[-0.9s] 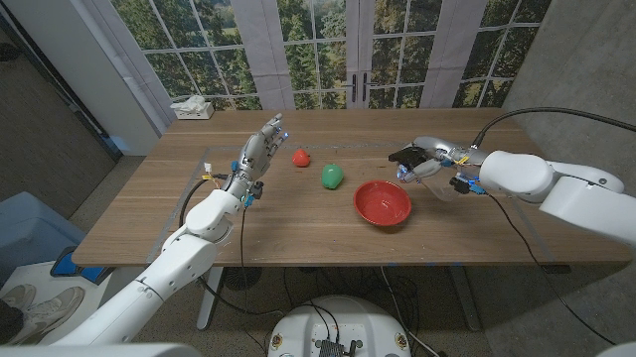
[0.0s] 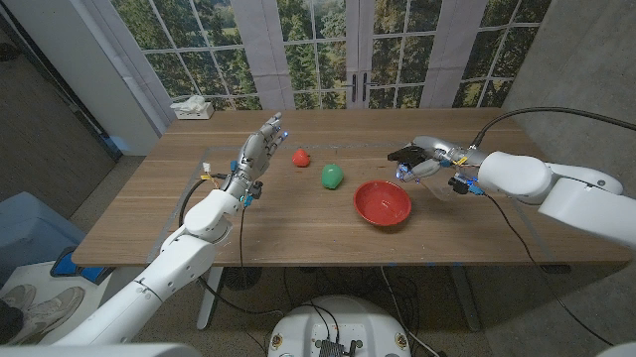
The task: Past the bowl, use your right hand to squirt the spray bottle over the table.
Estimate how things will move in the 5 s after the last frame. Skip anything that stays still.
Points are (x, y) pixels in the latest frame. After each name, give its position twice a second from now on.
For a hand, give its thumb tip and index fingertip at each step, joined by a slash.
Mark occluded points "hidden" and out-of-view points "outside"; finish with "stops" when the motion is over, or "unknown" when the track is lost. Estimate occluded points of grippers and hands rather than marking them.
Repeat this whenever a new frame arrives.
clear spray bottle with black trigger: (425, 174) (425, 173) (424, 168) (423, 161) (422, 155) (420, 149) (416, 141) (413, 133) (413, 130) (414, 131) (415, 135)
right robot hand: (403, 178)/(399, 170) (402, 177)/(396, 167) (402, 171)/(396, 160) (402, 162)/(396, 151) (402, 154)/(396, 143) (401, 146)/(396, 134) (399, 136)/(396, 124) (397, 127)/(395, 115) (400, 123)/(399, 111) (401, 122)/(402, 111) (401, 125)/(404, 115)

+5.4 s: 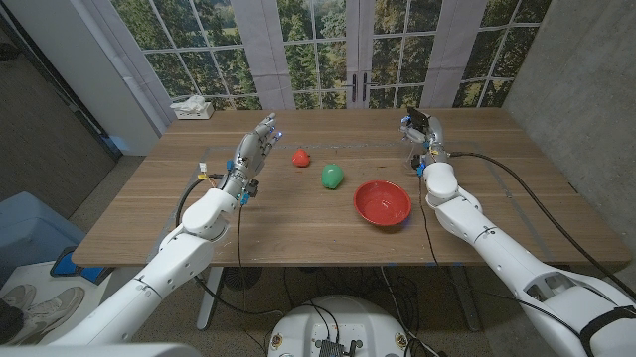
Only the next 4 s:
right robot hand: (401, 128)/(404, 119) (403, 132)/(404, 120) (405, 133)/(405, 120) (407, 132)/(410, 119) (407, 128)/(415, 121) (412, 116)/(418, 119) (430, 103)/(419, 113) (446, 98)/(427, 109) (454, 95)/(431, 107)

